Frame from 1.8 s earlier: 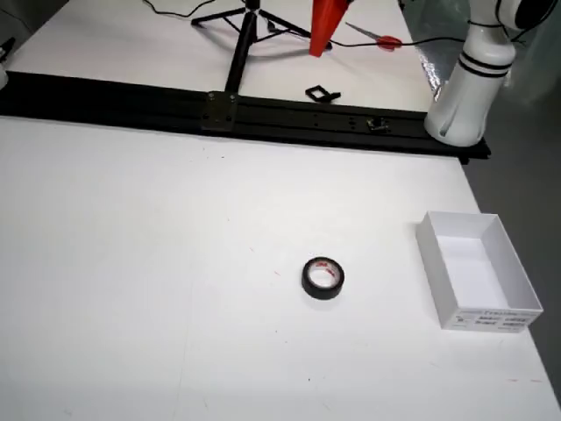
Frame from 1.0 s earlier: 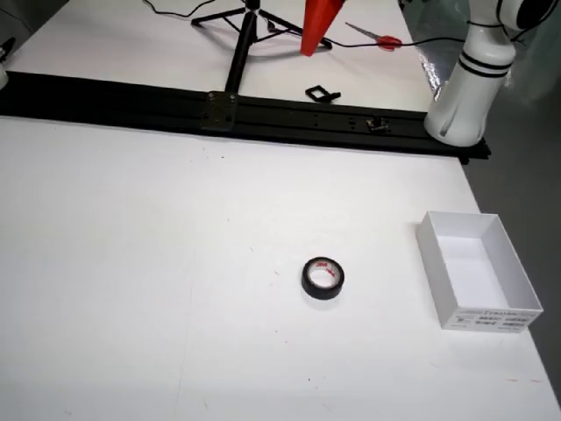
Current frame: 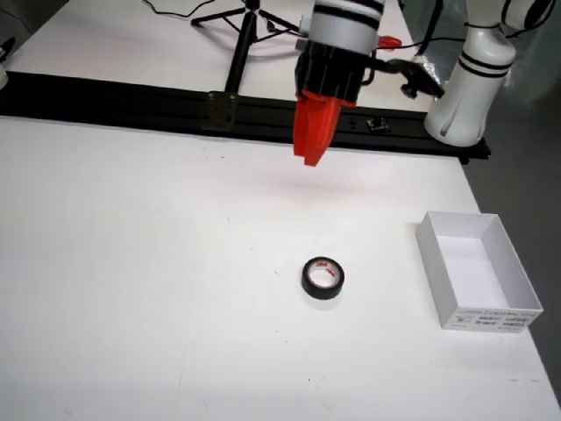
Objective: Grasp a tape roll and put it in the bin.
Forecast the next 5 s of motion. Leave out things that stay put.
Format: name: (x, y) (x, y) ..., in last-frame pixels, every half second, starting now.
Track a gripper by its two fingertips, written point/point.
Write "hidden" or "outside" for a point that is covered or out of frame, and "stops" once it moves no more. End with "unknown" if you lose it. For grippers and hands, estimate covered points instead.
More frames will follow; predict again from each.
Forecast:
black tape roll: (323, 278) (323, 278) (323, 278) (323, 278) (323, 278) (321, 276) (321, 273) (348, 253) (410, 218) (484, 184) (496, 187)
gripper: (326, 151)/(311, 139) (354, 246)/(340, 222) (354, 286)/(344, 259) (340, 291)/(334, 264) (329, 293)/(324, 266) (325, 283)/(325, 282) (328, 277)/(328, 276) (350, 257)/(349, 256) (421, 217)/(420, 216) (509, 178)/(509, 177) (523, 180)/(522, 180)

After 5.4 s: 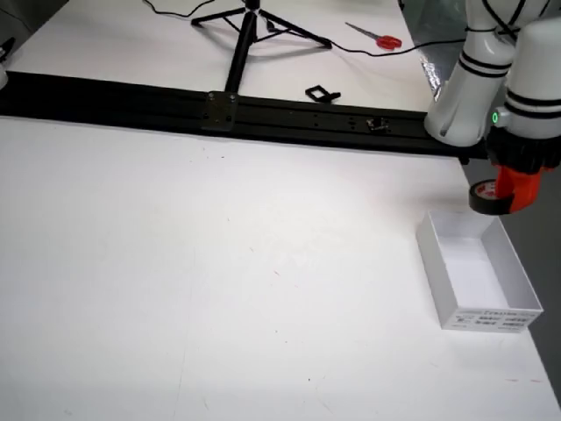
black tape roll: (493, 196) (481, 218) (474, 254) (479, 278) stops
gripper: (513, 197)/(513, 196) (500, 218)/(500, 217) (514, 245)/(485, 223) (490, 237)/(489, 236) (445, 200)/(445, 199) (361, 144)/(361, 143) (299, 80)/(299, 80) (281, 35)/(281, 35) (284, 17)/(284, 17) (289, 16)/(289, 16) (299, 25)/(299, 25)

